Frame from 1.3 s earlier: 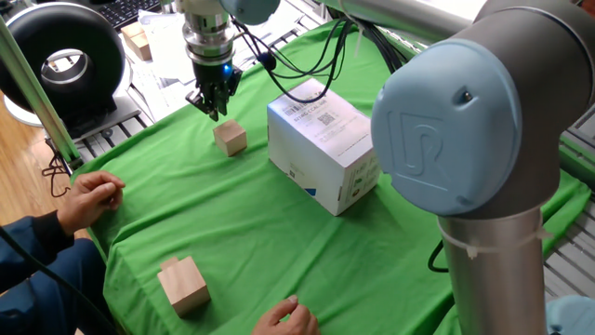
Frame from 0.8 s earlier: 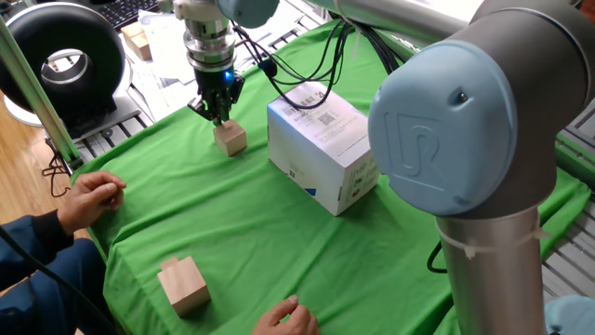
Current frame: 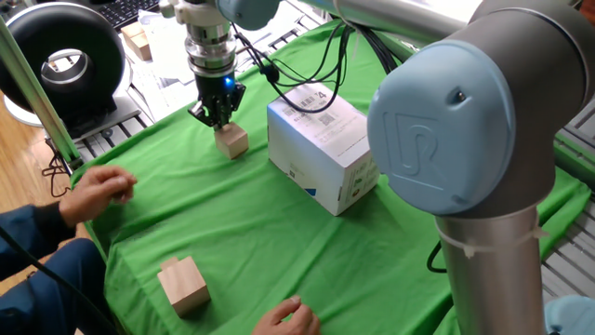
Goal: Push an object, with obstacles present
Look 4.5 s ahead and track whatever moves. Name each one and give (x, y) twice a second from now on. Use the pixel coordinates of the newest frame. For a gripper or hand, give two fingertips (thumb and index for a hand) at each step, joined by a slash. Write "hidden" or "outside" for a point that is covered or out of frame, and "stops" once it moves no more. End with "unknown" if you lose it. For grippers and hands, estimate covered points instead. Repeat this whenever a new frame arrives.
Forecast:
small wooden cube: (232, 140) (235, 143) (237, 147) (239, 152) (242, 157) (246, 163) (251, 168) (256, 173) stops
hand on the left: (126, 181)/(137, 181) (139, 184)/(148, 184) (139, 184)/(149, 184) (139, 184)/(149, 184) (139, 184)/(149, 184) (139, 185)/(150, 185) (141, 187)/(151, 187) stops
gripper: (218, 133)/(226, 128) (222, 135)/(229, 130) (223, 136)/(231, 132) (224, 140)/(231, 136) (227, 146)/(233, 142) (230, 152)/(237, 149) (236, 158)/(242, 154) (241, 161)/(247, 158) (248, 150)/(253, 147) (252, 116)/(253, 116)

